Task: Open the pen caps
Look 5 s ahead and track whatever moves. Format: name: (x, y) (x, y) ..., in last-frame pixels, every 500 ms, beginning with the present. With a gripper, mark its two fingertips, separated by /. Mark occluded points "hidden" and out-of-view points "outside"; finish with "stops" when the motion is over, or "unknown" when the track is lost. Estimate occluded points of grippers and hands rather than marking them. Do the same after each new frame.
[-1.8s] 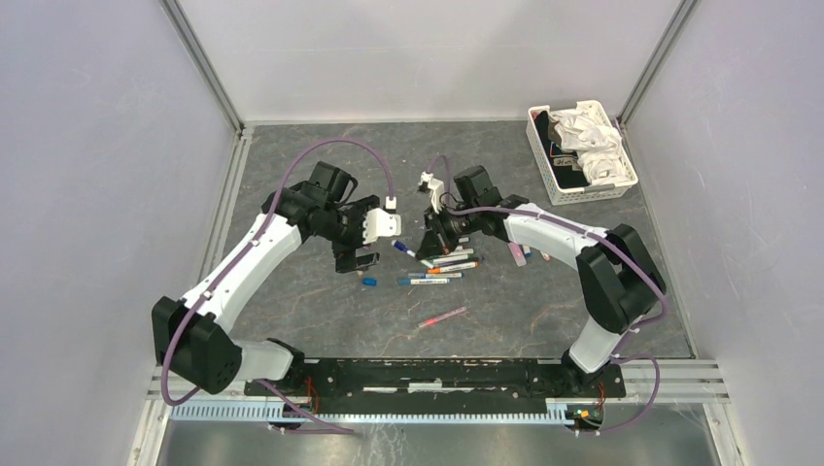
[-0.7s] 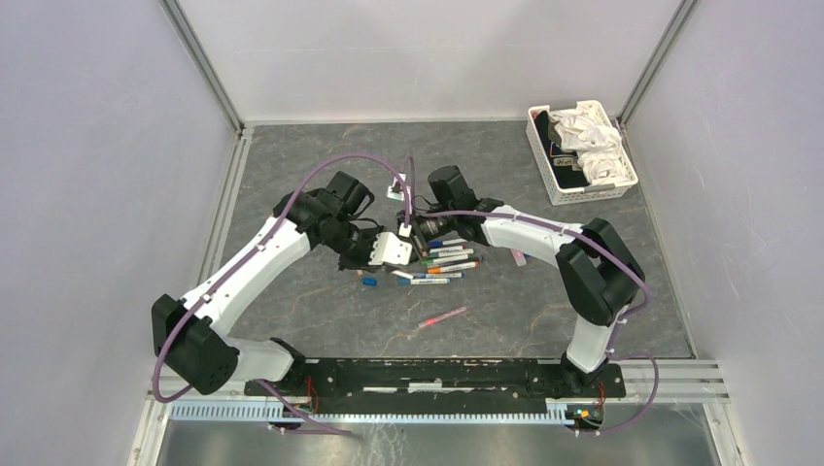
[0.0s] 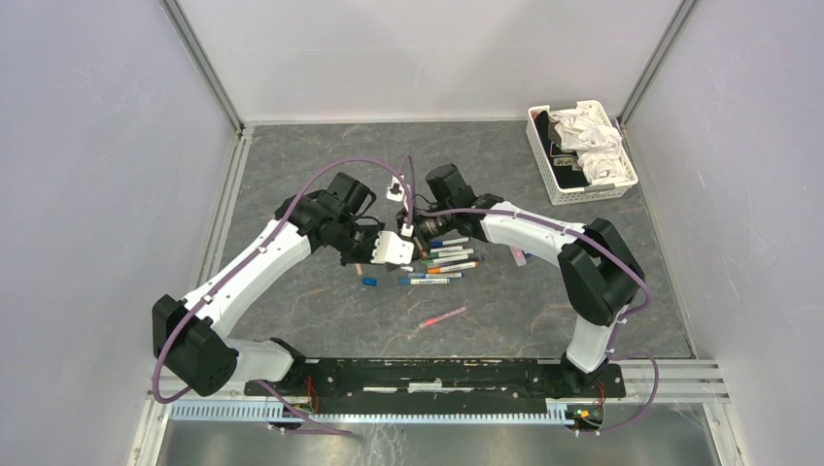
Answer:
white marker with blue ends: (398, 265) (437, 252) (512, 217) (514, 224) (515, 231) (518, 235) stops
dark blue pen cap: (434, 245) hidden (434, 245) (434, 245) (434, 245) (434, 245) (434, 245) (434, 245) (434, 245) (437, 239) (439, 228)
robot's left gripper: (376, 255)/(374, 261) (339, 238)/(338, 244) (366, 250)/(366, 256) (367, 256)/(368, 261) (371, 219)/(378, 247) (357, 163)/(376, 201) (358, 195)/(375, 230) (358, 201)/(374, 236) (358, 202)/(373, 236) (357, 203)/(372, 238) (356, 211)/(370, 246)
robot's right gripper: (389, 267)/(389, 267) (424, 256)/(424, 256) (509, 217)/(509, 217) (526, 221)/(526, 221) (521, 224)/(529, 223) (477, 212)/(492, 205) (454, 247)/(464, 234) (443, 236)/(451, 226) (441, 242)/(448, 233) (445, 243)/(450, 237) (457, 232)/(458, 231)

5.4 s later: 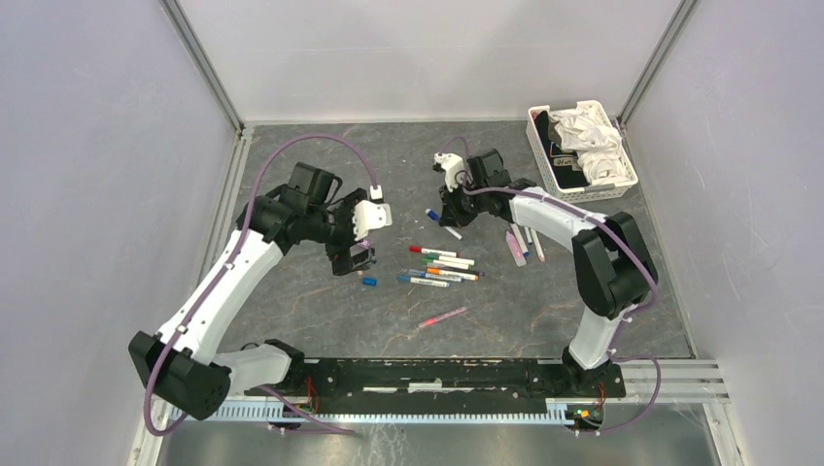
white marker with blue ends: (443, 224) (420, 242) (400, 261) (398, 265) hidden hidden (460, 251) hidden hidden (525, 233) hidden
dark blue pen cap: (433, 215) hidden hidden hidden hidden hidden hidden hidden hidden (369, 264) (369, 264)
robot's left gripper: (364, 227)/(370, 266) (383, 243)/(381, 274) (382, 262)/(381, 266) (381, 263)/(380, 268) (385, 245)/(384, 250) (338, 230)/(338, 234) (343, 243)/(343, 248) (372, 257)/(371, 261) (371, 253)/(371, 267) (375, 208)/(381, 243) (357, 198)/(371, 232)
robot's right gripper: (440, 223)/(441, 222) (393, 259)/(393, 259) (385, 261)/(385, 260) (388, 266)/(388, 266) (399, 249)/(399, 249) (438, 270)/(438, 270) (457, 238)/(457, 238) (499, 233)/(499, 233) (500, 235)/(500, 235) (518, 218)/(520, 218) (517, 219)/(527, 217)

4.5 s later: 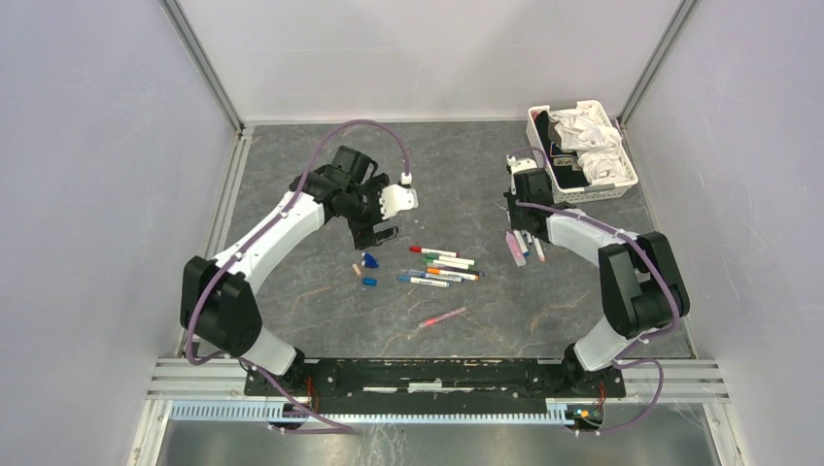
white marker with red ends: (433, 251) (433, 251) (433, 251) (433, 251) (432, 252) (431, 255) (431, 255) (433, 249) (426, 243) (411, 250) (397, 264)
red pen cap: (416, 248) (416, 248) (416, 248) (416, 248) (415, 250) (413, 254) (413, 254) (415, 244) (410, 234) (394, 242) (380, 256)
robot's left gripper: (375, 209)/(381, 243) (358, 199)/(371, 232) (344, 186)/(361, 220) (344, 193)/(361, 227) (346, 199)/(362, 232) (346, 201)/(362, 234) (346, 201)/(361, 235) (345, 203)/(361, 236) (348, 209)/(361, 243) (363, 227)/(364, 264) (378, 246)/(372, 272)
robot's right gripper: (518, 218)/(519, 218) (517, 219)/(527, 217) (465, 220)/(478, 212) (443, 246)/(452, 235) (443, 250)/(451, 241) (443, 244)/(452, 235) (441, 257)/(449, 247) (441, 255)/(447, 247) (440, 248)/(440, 248) (416, 258)/(416, 258) (411, 268)/(411, 268)

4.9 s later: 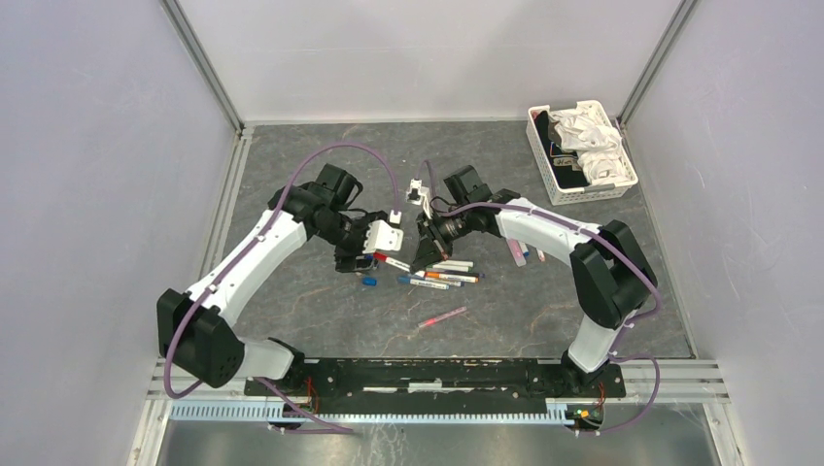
white marker with red ends: (397, 264) (404, 267) (411, 271) (418, 274) (456, 255) (513, 235) hidden hidden hidden hidden (519, 232)
robot's left gripper: (377, 244)/(371, 273) (381, 262)/(380, 267) (382, 264)/(381, 266) (360, 246)/(359, 249) (372, 241)/(371, 243) (383, 249)/(383, 251) (381, 239)/(382, 254) (376, 172)/(388, 209) (366, 188)/(380, 224) (367, 211)/(376, 246) (363, 217)/(372, 253)
robot's right gripper: (412, 268)/(412, 268) (408, 265)/(408, 265) (388, 270)/(389, 268) (405, 277)/(406, 277) (449, 242)/(450, 241) (511, 217)/(512, 217) (520, 226)/(524, 226) (518, 223)/(528, 222) (474, 232)/(484, 226) (458, 261)/(464, 255) (455, 260)/(460, 256)

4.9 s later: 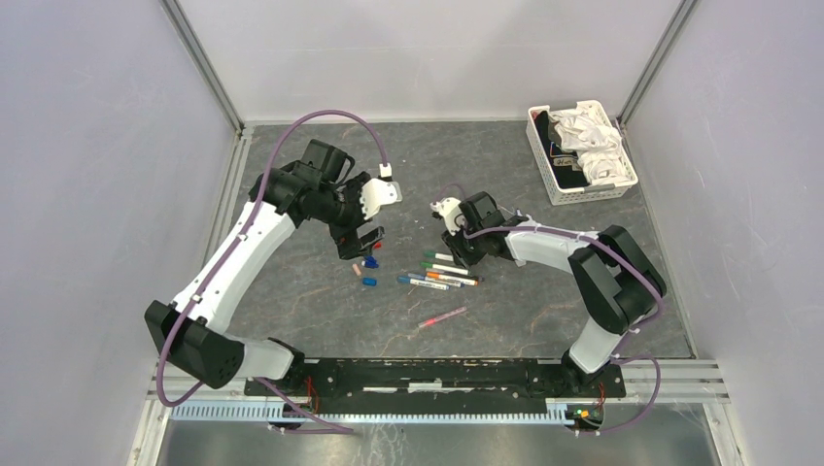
white marker with green ends: (445, 257) (429, 257) (413, 258) (403, 272) (402, 272) (401, 273) (411, 271) (455, 259) (497, 245) (525, 236) (525, 236)
robot's left gripper: (363, 217)/(372, 253) (366, 226)/(371, 262) (379, 233)/(375, 269) (385, 252)/(379, 275) (381, 267)/(380, 269) (379, 269)/(378, 270) (366, 248)/(366, 250) (378, 249)/(378, 250) (380, 256)/(381, 262) (385, 179)/(394, 214) (342, 132)/(371, 169)
robot's right gripper: (456, 262)/(461, 256) (451, 258)/(451, 258) (420, 262)/(420, 262) (411, 274)/(411, 274) (407, 273)/(407, 273) (390, 273)/(391, 272) (410, 272)/(410, 272) (479, 232)/(479, 232) (514, 226)/(515, 226) (508, 222)/(519, 220) (443, 230)/(455, 220)

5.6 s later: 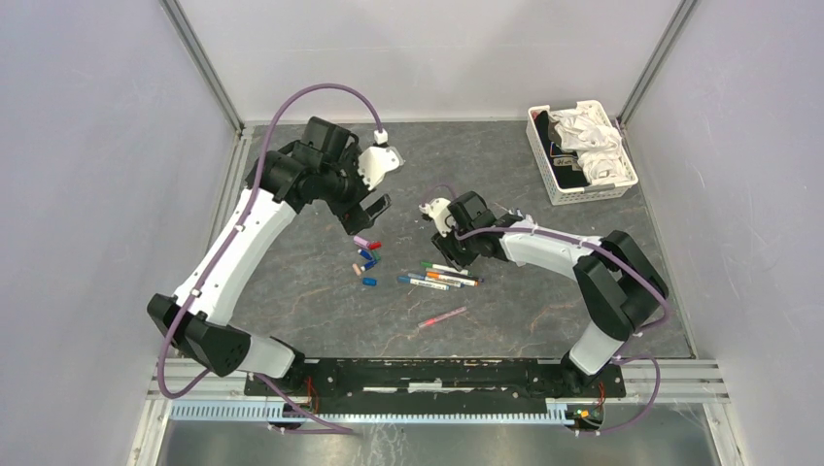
white marker with green ends: (445, 268) (445, 265) (442, 259) (430, 259) (408, 265) (404, 266) (406, 266) (421, 262) (461, 245) (520, 234) (528, 235)
robot's left gripper: (353, 190)/(372, 224) (350, 204)/(368, 237) (355, 215)/(369, 247) (377, 231)/(381, 267) (390, 242)/(385, 272) (385, 256)/(383, 264) (384, 263)/(384, 264) (384, 258)/(384, 259) (353, 228)/(353, 229) (379, 249)/(379, 250) (380, 247)/(380, 253)
robot's right gripper: (448, 263)/(456, 254) (448, 266)/(455, 258) (448, 260)/(449, 260) (429, 257)/(429, 257) (410, 265)/(410, 265) (404, 265)/(404, 265) (397, 267)/(398, 264) (398, 268)/(398, 268) (443, 255)/(443, 255) (504, 218)/(504, 218) (519, 224)/(523, 224)

